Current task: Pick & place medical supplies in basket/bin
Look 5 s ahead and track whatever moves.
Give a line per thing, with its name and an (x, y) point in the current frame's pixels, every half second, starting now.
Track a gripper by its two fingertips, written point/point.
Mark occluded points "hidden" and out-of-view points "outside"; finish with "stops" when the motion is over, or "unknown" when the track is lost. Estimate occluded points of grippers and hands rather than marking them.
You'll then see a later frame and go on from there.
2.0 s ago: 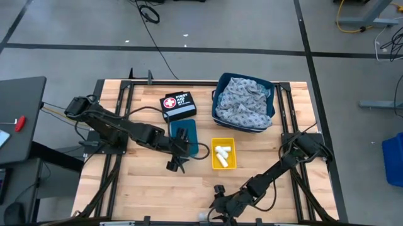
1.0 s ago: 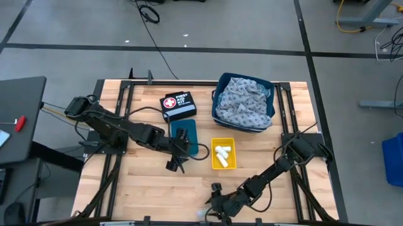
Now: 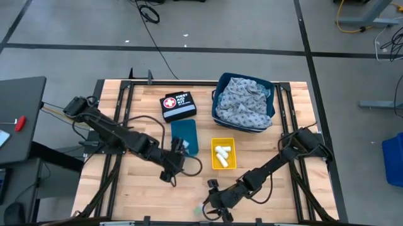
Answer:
robot's left gripper: (189, 155)/(184, 169) (188, 156)/(184, 170) (188, 156)/(184, 170) (188, 156)/(184, 170) (188, 156)/(184, 170) (192, 175)/(185, 187) (196, 189)/(188, 200) (200, 200)/(191, 211) (202, 199)/(193, 209) (202, 209)/(193, 220) (205, 207)/(197, 218)
robot's right gripper: (207, 213)/(203, 204) (205, 210)/(202, 201) (206, 212)/(203, 202) (208, 211)/(202, 198) (206, 209)/(199, 197) (203, 192)/(201, 182) (205, 192)/(205, 192) (229, 178)/(229, 178) (227, 170)/(227, 165) (224, 160)/(225, 152) (224, 162)/(225, 155)

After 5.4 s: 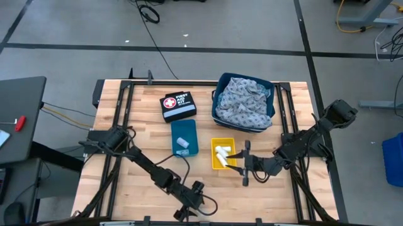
pill bottle with green label and white cap: (202, 212) (208, 210) (212, 206) (212, 207) (211, 207) (210, 205) (215, 198) (221, 195) (227, 193) (225, 198) (225, 200)
robot's left gripper: (204, 205)/(197, 216) (203, 201)/(200, 207) (207, 197)/(205, 200) (213, 191)/(205, 202) (216, 202)/(216, 202) (216, 207)/(216, 207) (208, 197)/(208, 197) (209, 187)/(209, 187) (212, 188)/(210, 191) (214, 195)/(210, 200) (213, 195)/(210, 200)
robot's right gripper: (225, 166)/(226, 158) (225, 166)/(226, 158) (225, 166)/(226, 158) (225, 167)/(226, 159) (226, 167)/(226, 159) (225, 167)/(226, 159) (226, 167)/(226, 159) (227, 173)/(226, 164) (235, 188)/(233, 177) (231, 202)/(228, 191) (232, 197)/(231, 193)

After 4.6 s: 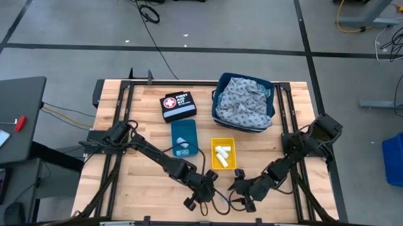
pill bottle with green label and white cap: (225, 200) (225, 200) (219, 205) (214, 210) (207, 213) (199, 211) (197, 209) (197, 208) (195, 206) (195, 204) hidden
robot's left gripper: (214, 195)/(210, 200) (213, 195)/(210, 200) (211, 194)/(208, 199) (205, 194)/(201, 199) (206, 193)/(202, 198) (199, 179)/(196, 185) (192, 192)/(188, 198) (192, 196)/(188, 202) (186, 186)/(184, 193) (182, 180)/(178, 192) (180, 183)/(175, 194)
robot's right gripper: (231, 202)/(228, 191) (232, 195)/(231, 195) (229, 201)/(229, 201) (226, 205)/(226, 205) (219, 223)/(219, 223) (207, 204)/(207, 204) (214, 206)/(214, 206) (201, 210)/(201, 210) (201, 196)/(201, 196) (209, 198)/(209, 193) (210, 199)/(210, 190)

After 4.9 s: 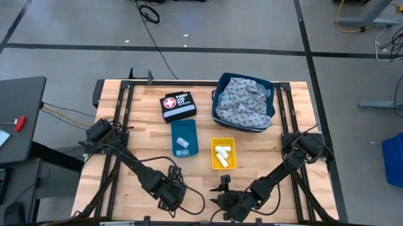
pill bottle with green label and white cap: hidden hidden hidden hidden (192, 198) (204, 193) (218, 179) (207, 144) (192, 135) (183, 129) (182, 132)
robot's left gripper: (180, 182)/(177, 194) (178, 181)/(173, 192) (176, 184)/(172, 195) (177, 184)/(175, 190) (195, 190)/(193, 197) (206, 195)/(204, 203) (227, 181)/(224, 189) (211, 138)/(211, 145) (192, 127)/(193, 133) (186, 125)/(188, 131) (185, 130)/(187, 135)
robot's right gripper: (210, 199)/(209, 190) (210, 199)/(210, 190) (210, 199)/(210, 190) (210, 199)/(210, 190) (209, 220)/(205, 210) (241, 193)/(238, 186) (250, 178)/(247, 172) (247, 175)/(245, 169) (243, 170)/(241, 163) stops

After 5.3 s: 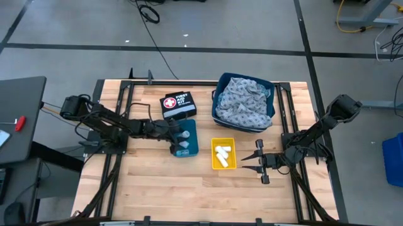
pill bottle with green label and white cap: (183, 134) (190, 131) stops
robot's left gripper: (187, 132)/(188, 138) (190, 130)/(191, 143) (193, 126)/(192, 141) (186, 123)/(185, 139) (174, 120)/(173, 136) (158, 115)/(158, 130) stops
robot's right gripper: (242, 167)/(241, 161) (242, 167)/(241, 161) (242, 164)/(242, 158) (266, 169)/(263, 163) (267, 163)/(264, 158) (267, 161)/(264, 155) (258, 147)/(257, 141) (256, 146)/(254, 141) (254, 141)/(253, 135) stops

